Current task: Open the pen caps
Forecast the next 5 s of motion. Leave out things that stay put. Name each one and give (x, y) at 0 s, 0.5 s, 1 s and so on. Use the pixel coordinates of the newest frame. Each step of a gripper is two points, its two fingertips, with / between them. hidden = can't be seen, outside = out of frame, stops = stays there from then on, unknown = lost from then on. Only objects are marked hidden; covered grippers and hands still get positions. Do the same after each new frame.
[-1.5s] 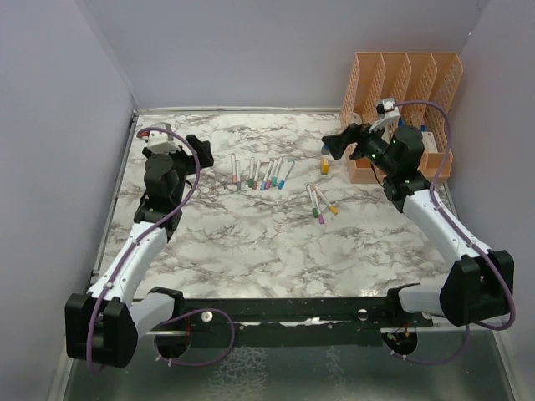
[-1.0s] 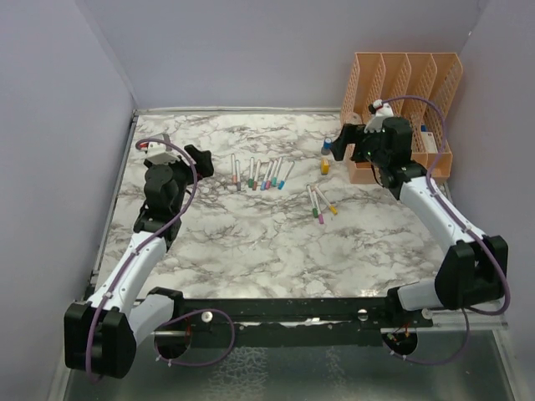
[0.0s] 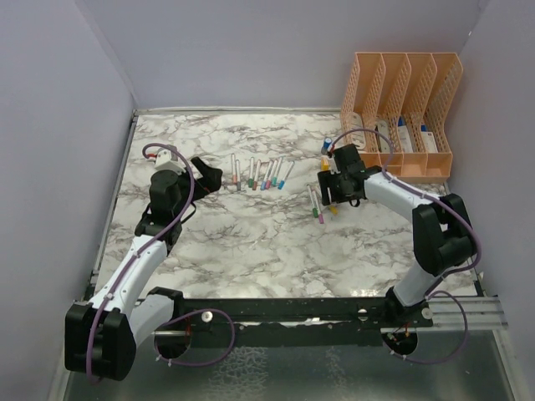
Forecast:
white pen with yellow tip: (324, 198) (325, 195) (327, 191) (328, 188) (293, 189) (274, 186) hidden hidden (275, 181) hidden hidden
yellow pen cap: (334, 210) (333, 206) (332, 203) (332, 200) (299, 201) (281, 198) hidden hidden hidden hidden hidden
robot's left gripper: (197, 179)/(221, 170) (197, 179)/(221, 171) (198, 181)/(221, 172) (214, 177)/(234, 171) (252, 174)/(268, 170) (270, 175)/(279, 173) (274, 172)/(276, 171) (274, 169)/(276, 168) (274, 167)/(275, 166) (247, 135)/(248, 134) (232, 154)/(234, 153)
robot's right gripper: (324, 202)/(342, 198) (323, 205)/(338, 202) (327, 200)/(329, 199) (326, 190)/(328, 190) (288, 188)/(290, 187) (272, 188)/(274, 186) (269, 184)/(273, 182) (268, 193)/(279, 186) (274, 193)/(276, 192) (287, 206)/(289, 205) (322, 200)/(324, 200)

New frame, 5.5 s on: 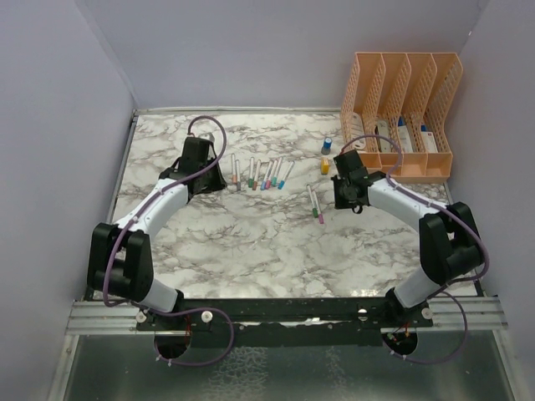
white pen with yellow tip: hidden (213, 209) (209, 216) stops
white pen with pink tip: (318, 206) (318, 206) (318, 206) (318, 206) (318, 206) (318, 206) (318, 206) (319, 206) (320, 201) (318, 190) (302, 194)
pink pen cap: (321, 219) (321, 219) (321, 219) (321, 219) (321, 219) (321, 219) (321, 219) (323, 219) (324, 214) (321, 202) (306, 206)
robot's left gripper: (222, 185)/(224, 184) (218, 207)/(220, 207) (211, 214)/(213, 214) (202, 216)/(214, 216) (195, 183)/(222, 181) (209, 180)/(234, 175) (214, 174)/(238, 169) (214, 174)/(238, 169) (231, 176)/(253, 170) (263, 189)/(283, 183) (280, 185)/(299, 179)
robot's right gripper: (338, 206)/(341, 206) (343, 208)/(346, 207) (342, 211)/(345, 211) (335, 211)/(349, 210) (327, 193)/(343, 191) (314, 201)/(325, 199) (316, 202)/(325, 200) (316, 205)/(325, 204) (319, 204)/(321, 204) (315, 187)/(317, 187) (298, 191)/(300, 190)

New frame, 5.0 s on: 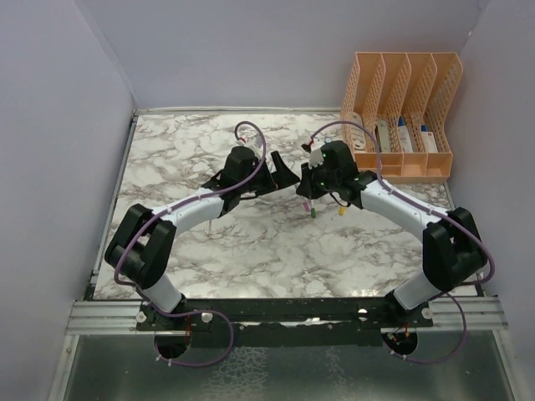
white pen with pink tip: (302, 194) (292, 194) (290, 193) (288, 192) (288, 189) (286, 184) (275, 175) (243, 153) (235, 189) (229, 213) (223, 219)
pink pen cap: (306, 206) (298, 206) (296, 206) (295, 205) (296, 201) hidden hidden hidden hidden hidden hidden
robot's left gripper: (280, 185)/(299, 179) (281, 183)/(299, 175) (287, 181)/(297, 176) (293, 178)/(295, 177) (292, 174)/(294, 172) (289, 170)/(290, 168) (271, 150)/(273, 149) (245, 141)/(247, 140) (239, 191)/(242, 191) (231, 208)/(233, 208) (226, 215)/(229, 215)
robot's right gripper: (298, 191)/(299, 190) (288, 191)/(289, 190) (286, 190)/(287, 189) (283, 190)/(288, 187) (281, 194)/(291, 189) (286, 199)/(288, 198) (289, 201)/(291, 200) (312, 202)/(315, 201) (344, 187)/(347, 186) (347, 196)/(350, 196) (349, 203)/(352, 203)

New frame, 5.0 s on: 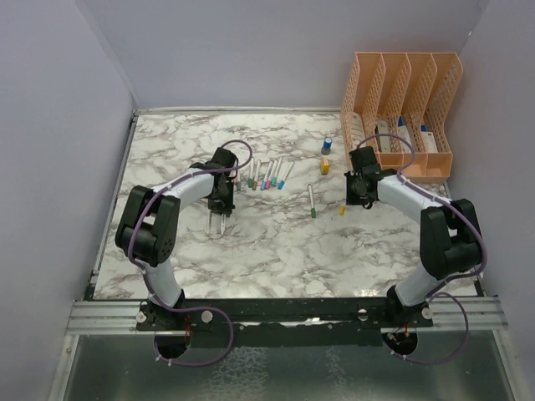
white pen with green tip: (312, 199) (312, 199) (312, 199) (312, 199) (312, 199) (312, 199) (309, 198) (296, 192) (286, 191) (283, 189) (283, 187)
green pen cap: (313, 213) (313, 213) (313, 213) (313, 213) (313, 213) (314, 213) (313, 212) (303, 205) (292, 203) stops
robot's left gripper: (226, 215)/(229, 215) (221, 214)/(234, 214) (218, 194)/(237, 194) (216, 184)/(244, 181) (221, 183)/(247, 178) (222, 181)/(248, 175) (230, 180)/(255, 173) (265, 185)/(283, 175) (278, 184)/(294, 176) (286, 180)/(290, 178) (287, 180)/(289, 179)
robot's right gripper: (349, 203)/(352, 203) (348, 201)/(352, 202) (343, 194)/(353, 195) (315, 183)/(332, 182) (303, 198)/(319, 195) (306, 204)/(315, 202) (311, 205)/(313, 205) (293, 194)/(294, 194) (283, 191)/(285, 190) (281, 190)/(282, 189) (275, 192)/(286, 187)

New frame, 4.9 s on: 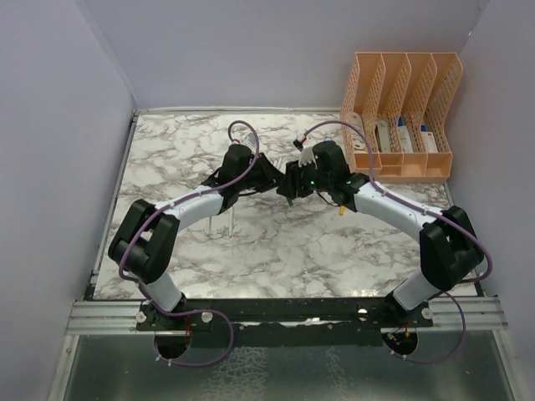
white pen with green tip: (283, 188) (283, 184) (284, 184) (262, 185) (229, 190) (217, 208) (216, 217) stops
green pen cap: (289, 201) hidden hidden hidden hidden hidden hidden hidden hidden hidden (333, 194)
robot's left gripper: (287, 180)/(289, 179) (288, 174)/(290, 173) (285, 172)/(287, 171) (252, 142)/(253, 140) (237, 163)/(240, 162) (220, 203)/(223, 203) (219, 213)/(222, 213) (217, 216)/(222, 216) (211, 208)/(224, 208) (208, 181)/(225, 179) (204, 180)/(231, 175)
robot's right gripper: (277, 191)/(285, 187) (278, 196)/(287, 192) (284, 198)/(286, 197) (289, 208)/(291, 207) (312, 202)/(315, 202) (330, 194)/(333, 194) (340, 195)/(343, 195) (343, 197)/(346, 197) (344, 206)/(346, 206) (336, 194)/(338, 194) (327, 195)/(343, 194)

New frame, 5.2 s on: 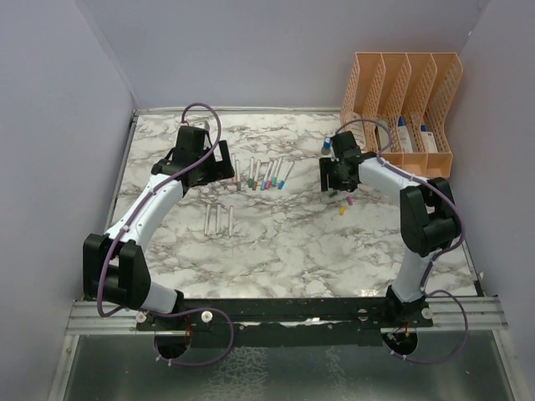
white pen with blue cap: (287, 175) (287, 175) (287, 175) (287, 175) (288, 175) (290, 178) (291, 181) (292, 184) (287, 185) (282, 185) (279, 185)
robot's left gripper: (207, 177)/(234, 172) (208, 180)/(235, 173) (210, 186)/(236, 179) (210, 185)/(236, 179) (211, 185)/(237, 178) (217, 184)/(241, 177) (237, 184)/(256, 174) (273, 183)/(288, 173) (279, 185)/(291, 177) (283, 181)/(288, 178) (285, 179)/(287, 178)
robot's right gripper: (323, 189)/(340, 189) (289, 170)/(306, 169) (278, 173)/(294, 172) (279, 181)/(294, 179) (287, 182)/(297, 181) (292, 183)/(294, 183) (300, 190)/(302, 189) (293, 189)/(295, 188) (284, 188)/(286, 187) (281, 191)/(282, 190) (274, 192)/(280, 189)

